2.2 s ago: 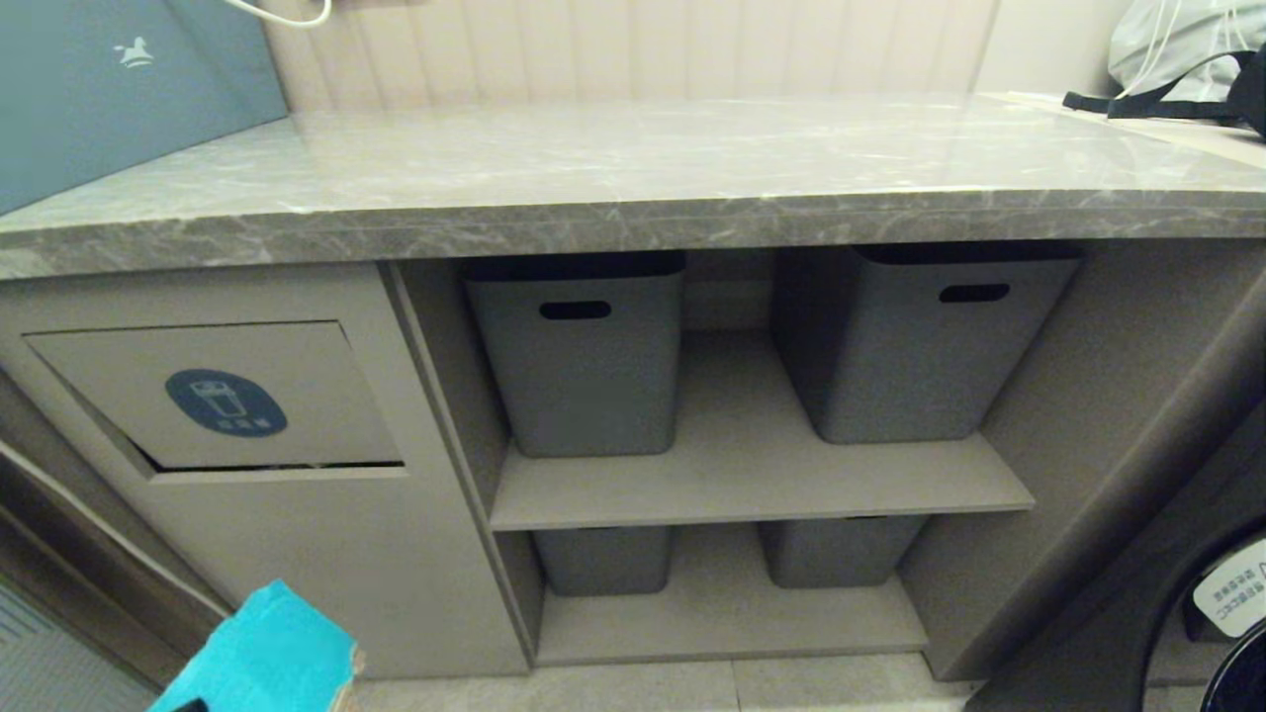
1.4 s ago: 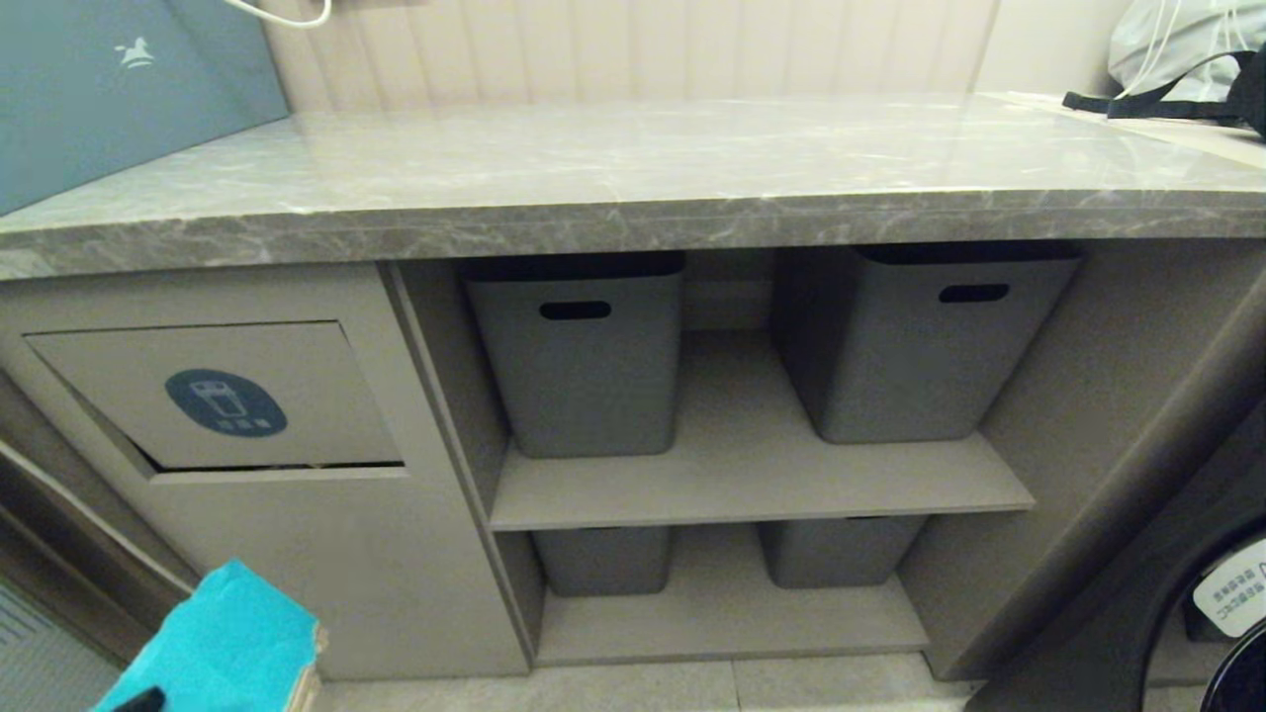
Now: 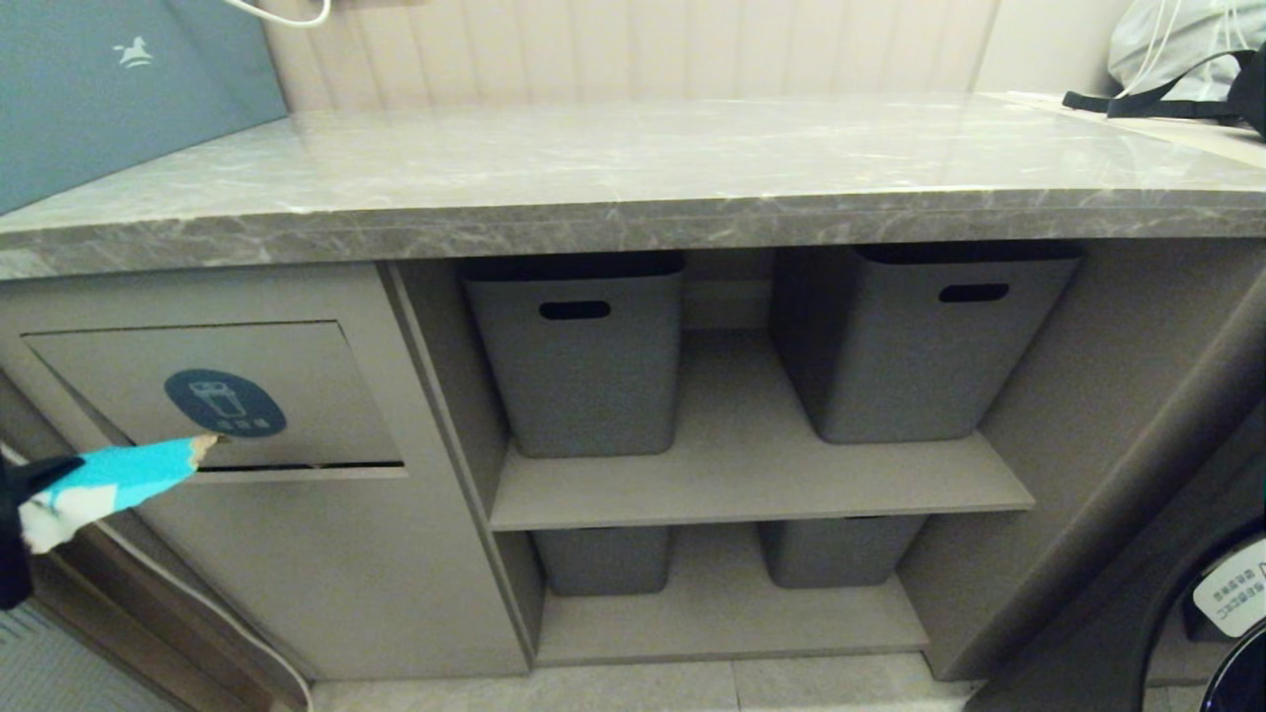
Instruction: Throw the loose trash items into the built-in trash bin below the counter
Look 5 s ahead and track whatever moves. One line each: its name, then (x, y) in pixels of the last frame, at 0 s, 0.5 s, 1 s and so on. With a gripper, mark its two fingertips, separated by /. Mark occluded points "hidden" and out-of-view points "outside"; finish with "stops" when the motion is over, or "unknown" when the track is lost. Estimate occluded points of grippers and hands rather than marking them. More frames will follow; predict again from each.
teal and white wrapper: (111, 487) (185, 443) (249, 421) (297, 430) (333, 439) (335, 446) (336, 453) (336, 452) (336, 450) (340, 447) (349, 445)
trash bin flap with blue sticker: (214, 396) (219, 382) (223, 370) (225, 361) (228, 352) (231, 346) (233, 342) (229, 352) stops
robot's left gripper: (69, 461)/(68, 455) (163, 424)/(162, 420) (236, 397)/(234, 393) (282, 403)/(274, 380) (299, 411)/(276, 352) (302, 405)/(269, 335) (280, 420)/(244, 345) (295, 439)/(270, 360) (303, 443)/(283, 362) (309, 450)/(295, 369) (347, 445)/(336, 367)

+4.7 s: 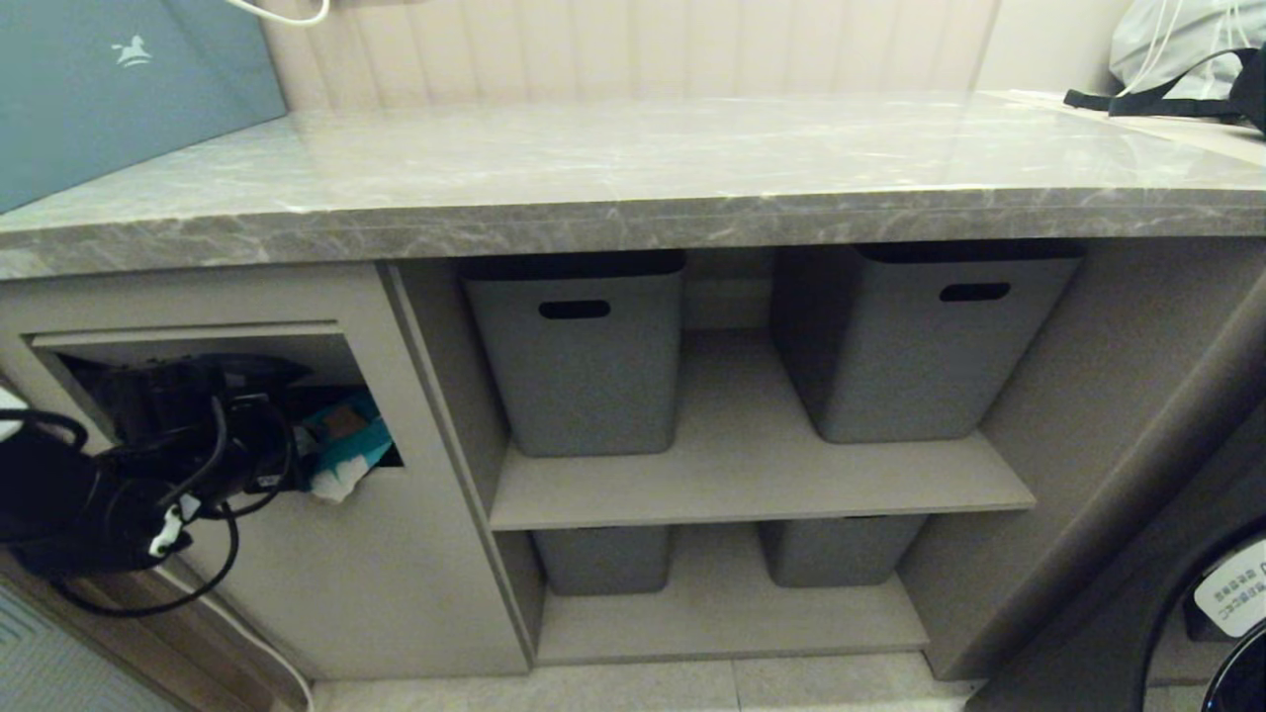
trash bin flap with blue sticker: (224, 364) (229, 349) (221, 373) (215, 392) (214, 396) (214, 395) (214, 394) (215, 390) (219, 383) (221, 375) (224, 366)
robot's left gripper: (323, 455)/(311, 375) (347, 433)/(333, 354) (321, 455)/(306, 369) (312, 500)/(299, 409) (326, 538)/(321, 445) (361, 517)/(358, 444) (356, 473)/(355, 470) (342, 452)/(341, 449) (328, 432)/(327, 429) (340, 414)/(340, 412) (350, 392)/(350, 390)

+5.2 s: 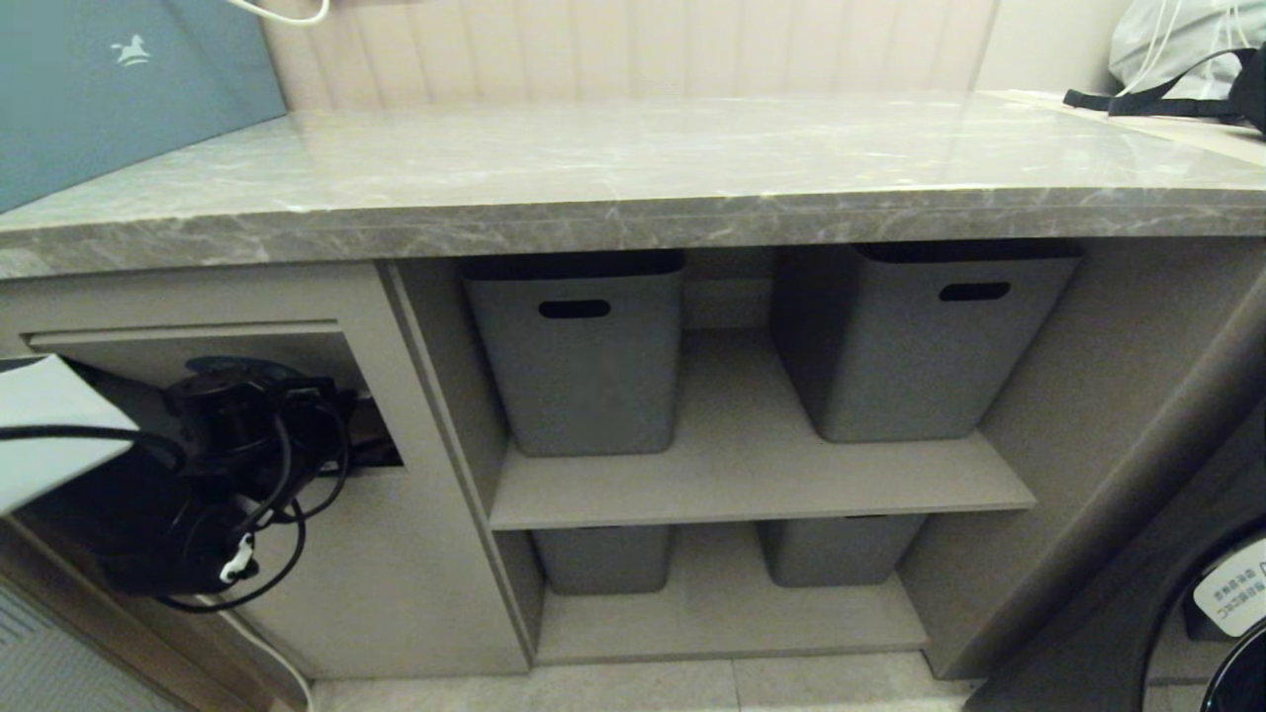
trash bin flap with blue sticker: (225, 362) (228, 355) (231, 347) (233, 342) stops
robot's left gripper: (353, 390)/(353, 388) (362, 393)/(356, 369) (369, 404)/(351, 350) (373, 404)/(351, 339) (370, 392)/(345, 324) (362, 385)/(329, 317) (359, 366)/(322, 298) (360, 368)/(329, 300) (355, 398)/(360, 331) (340, 391)/(356, 326) (275, 390)/(275, 318)

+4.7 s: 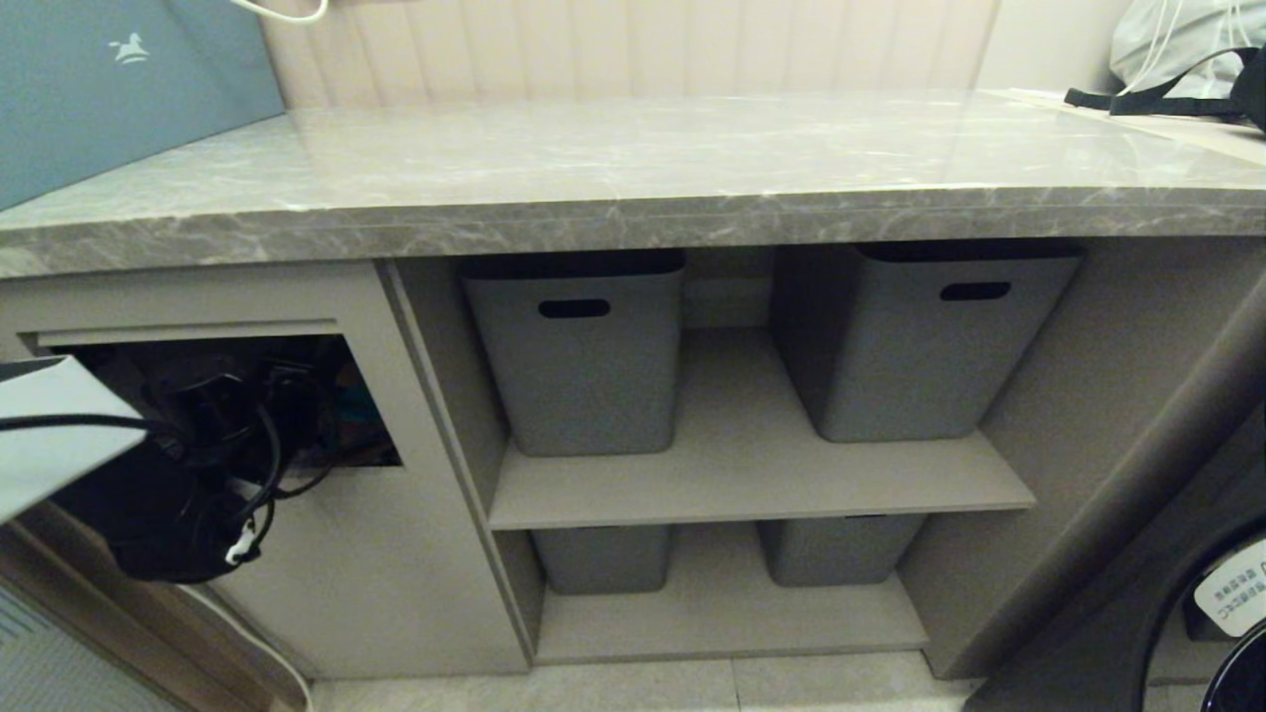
teal and white wrapper: (344, 409) (335, 415) (331, 425) (324, 442) (311, 465) stops
trash bin flap with blue sticker: (235, 332) (235, 335) (232, 343) (222, 369) (214, 396) stops
robot's left gripper: (310, 389)/(318, 320) (273, 388)/(274, 316) (262, 416)/(264, 341) (251, 446)/(254, 367) (212, 552)/(216, 456) (131, 666)/(143, 547) (151, 611)/(157, 505) (221, 516)/(221, 513) (252, 485)/(252, 482) (270, 463)/(270, 460) (278, 471)/(279, 468)

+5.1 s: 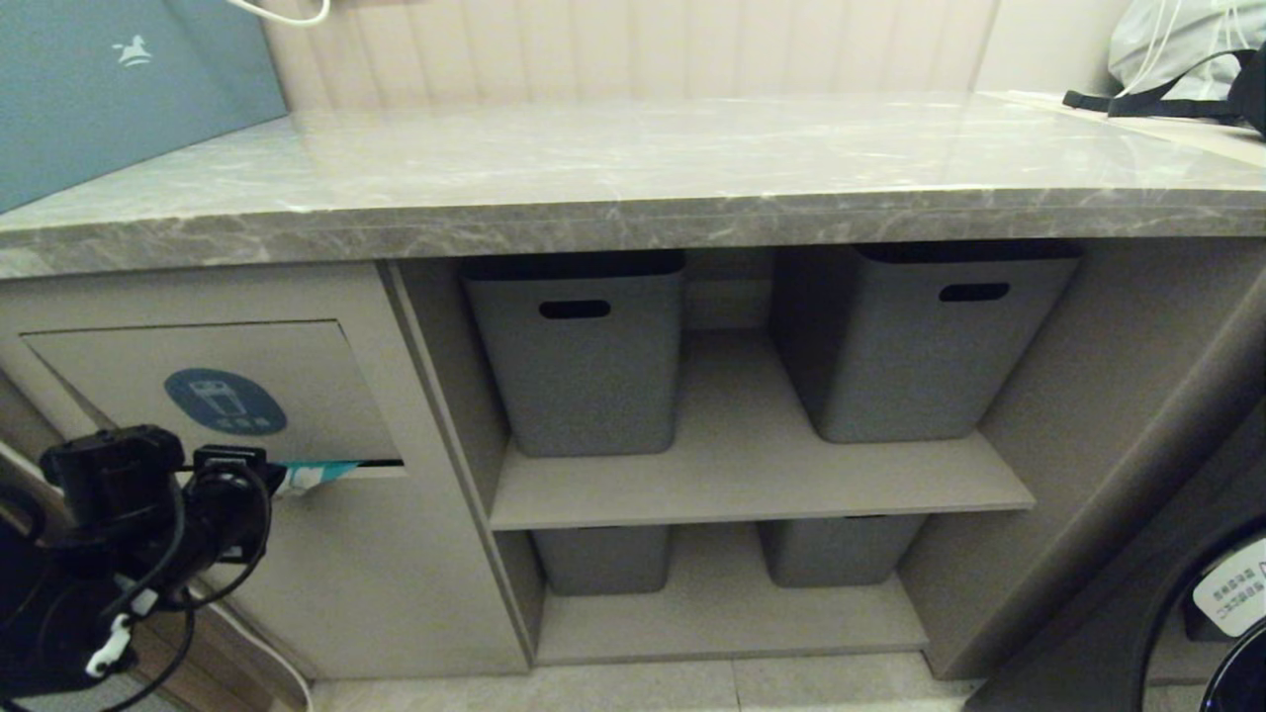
teal and white wrapper: (311, 465) (318, 457) (315, 461) (309, 465) (309, 465) (309, 465) (310, 465) (316, 462) (323, 455) (328, 437) hidden
trash bin flap with blue sticker: (214, 396) (215, 388) (215, 392) (214, 396) (214, 396) (214, 396) (214, 396) (214, 394) (215, 392) (219, 383) (223, 372)
robot's left gripper: (278, 465)/(279, 463) (286, 425)/(286, 422) (286, 437)/(286, 435) (229, 492)/(229, 489) (249, 483)/(250, 480) (247, 512)/(258, 471) (246, 534)/(267, 463) (264, 485)/(279, 438) (275, 466)/(276, 463) (278, 424)/(278, 421) (293, 407)/(293, 405)

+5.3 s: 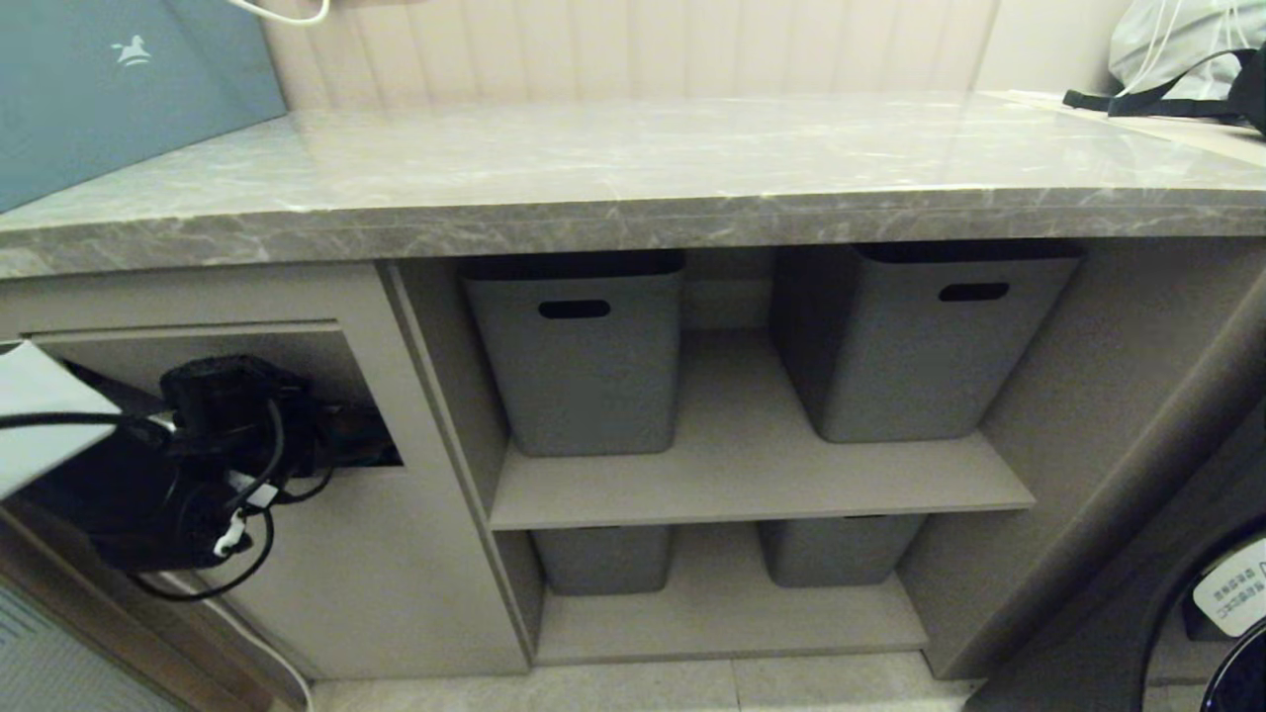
teal and white wrapper: hidden hidden hidden (350, 419) (350, 419) (350, 419) (346, 421) (346, 433) (348, 437) (344, 449) hidden
trash bin flap with blue sticker: (224, 368) (227, 357) (228, 354) (228, 354) (233, 344) (235, 339) (233, 342) (223, 366) (222, 372) (215, 392) (208, 401)
robot's left gripper: (302, 396)/(302, 393) (310, 373)/(310, 370) (320, 361)/(319, 358) (330, 370)/(329, 367) (343, 374)/(333, 352) (347, 390)/(325, 337) (323, 408)/(296, 340) (289, 441)/(261, 362) (268, 449)/(243, 364) (205, 586)/(209, 481) (172, 632)/(208, 540)

